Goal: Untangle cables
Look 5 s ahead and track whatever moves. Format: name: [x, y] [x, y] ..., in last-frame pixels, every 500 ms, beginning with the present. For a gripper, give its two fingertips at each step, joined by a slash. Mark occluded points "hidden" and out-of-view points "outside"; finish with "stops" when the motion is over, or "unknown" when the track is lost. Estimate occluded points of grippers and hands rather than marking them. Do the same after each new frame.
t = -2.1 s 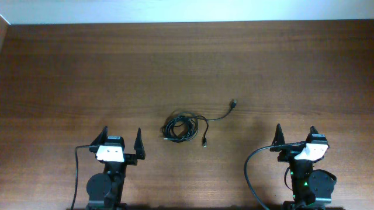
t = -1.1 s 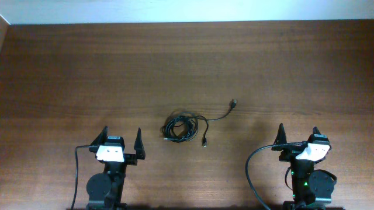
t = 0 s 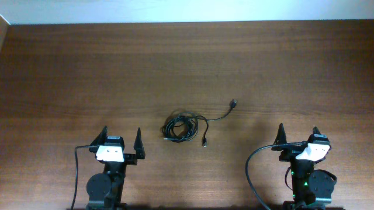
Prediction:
robot's left gripper: [108, 127]/[139, 129] [109, 127]/[139, 129] [110, 128]/[140, 129] [107, 123]/[139, 125] [115, 111]/[146, 115] [132, 110]/[160, 117] [126, 107]/[154, 105] [134, 117]/[157, 113] [166, 115]/[179, 118] [168, 114]/[181, 119] [177, 125]/[177, 125]

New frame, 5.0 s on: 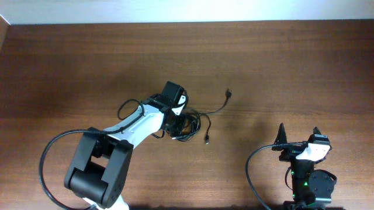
tangled black cables: [190, 124] [190, 120] [192, 120] [199, 117] [202, 113] [201, 109] [203, 107] [201, 106] [197, 106] [201, 110] [205, 108]
robot's left gripper: [177, 125]/[177, 125] [176, 128]/[176, 128] [179, 129]/[180, 128] [208, 134]/[208, 134] [192, 115]/[192, 115] [194, 115]/[194, 115] [199, 120]/[199, 120] [206, 113]/[206, 113] [189, 113]/[189, 112] [192, 113]/[195, 115] [188, 133]/[196, 123]
robot's right gripper: [282, 124]/[313, 128] [271, 126]/[299, 126] [244, 147]/[253, 155] [213, 132]/[216, 133] [207, 144]/[210, 144] [207, 123]/[211, 125] [202, 115]/[202, 116] [207, 116]/[219, 123] [210, 120]/[218, 123] [211, 112]/[211, 112] [216, 109]/[216, 109]

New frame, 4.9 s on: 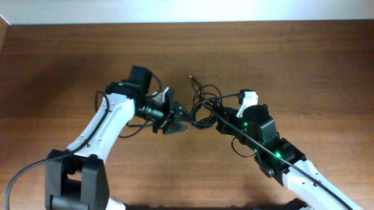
tangled black cables: [206, 107] [204, 110] [205, 114] [201, 116] [194, 112] [194, 114] [196, 114] [192, 110] [190, 112] [189, 118] [190, 121]
robot's left gripper: [188, 128]/[195, 119] [193, 132]/[198, 125] [195, 118]/[196, 117] [169, 109]/[169, 107] [173, 120]/[183, 110] [183, 115]/[183, 115] [180, 101]/[180, 101] [171, 93]/[171, 93] [178, 108]/[178, 108] stops
robot's right gripper: [216, 109]/[216, 109] [214, 111]/[214, 111] [219, 136]/[219, 136] [204, 140]/[204, 140] [195, 128]/[195, 128] [193, 129]/[193, 129] [199, 133]/[205, 136] [195, 144]/[196, 144] [184, 131]/[190, 129] [193, 137]/[201, 133] [188, 139]/[194, 136]

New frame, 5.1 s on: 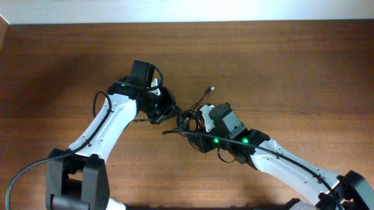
tangled black cables: [191, 122] [191, 126] [180, 127] [174, 130] [174, 128] [175, 123] [184, 114] [188, 111] [184, 108] [180, 108] [185, 114]
robot's left gripper: [181, 111]/[181, 111] [181, 112]/[181, 112] [168, 106]/[168, 106] [156, 116]/[165, 112] [161, 117]/[165, 115] [161, 116]/[161, 116] [170, 107]/[170, 107] [193, 95]/[193, 95] [157, 90]/[157, 90] [173, 95]/[173, 95] [176, 100]/[176, 100]
robot's right gripper: [190, 137]/[195, 135] [191, 144]/[191, 144] [199, 158]/[205, 156] [196, 155]/[206, 153] [197, 154]/[208, 151] [194, 148]/[206, 150] [178, 124]/[183, 131] [190, 109]/[194, 117] [217, 125]/[218, 125] [190, 114]/[202, 114] [179, 86]/[180, 88]

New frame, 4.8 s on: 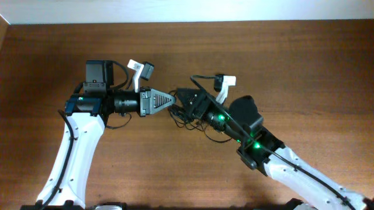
tangled black cables: [186, 114] [185, 114] [189, 118] [192, 122] [184, 133] [175, 144] [170, 151] [176, 138] [191, 122] [198, 124] [169, 106]
robot's left gripper: [175, 99]/[175, 99] [176, 100]/[176, 100] [181, 103]/[181, 103] [181, 103]/[181, 103] [172, 95]/[173, 95] [138, 147]/[151, 133] [145, 145]/[155, 138] [160, 154]/[160, 154] [189, 116]/[189, 116] [189, 113]/[189, 113] [159, 92]/[159, 92]
robot's right gripper: [178, 91]/[184, 95] [185, 86]/[186, 86] [179, 84]/[179, 84] [199, 100]/[199, 100] [213, 131]/[231, 136] [212, 132]/[234, 138] [216, 134]/[240, 141] [216, 134]/[240, 141] [208, 138]/[220, 124] [212, 127]/[212, 127] [218, 138]/[221, 135]

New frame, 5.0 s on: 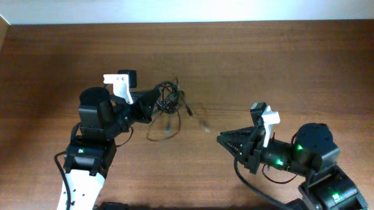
tangled black cables: [169, 106] [178, 114] [177, 118] [172, 118] [161, 124] [181, 119] [187, 118] [164, 124] [158, 101] [161, 89] [170, 101]
robot's left gripper: [159, 92]/[159, 92] [170, 101]/[170, 101] [176, 105]/[176, 105] [154, 101]/[154, 101] [148, 103]/[148, 103] [183, 105]/[183, 105] [191, 104]/[191, 104] [155, 110]/[155, 110] [129, 88]/[129, 88] [145, 77]/[145, 77] [175, 91]/[175, 91]
robot's right gripper: [218, 138]/[221, 135] [187, 112]/[191, 114] [184, 100]/[187, 104] [199, 119]/[199, 120] [226, 120]/[228, 121] [190, 114]/[193, 116] [188, 108]/[193, 113] [205, 119]/[205, 119] [245, 126]/[245, 126] [281, 113]/[287, 117] [246, 111]/[257, 116]

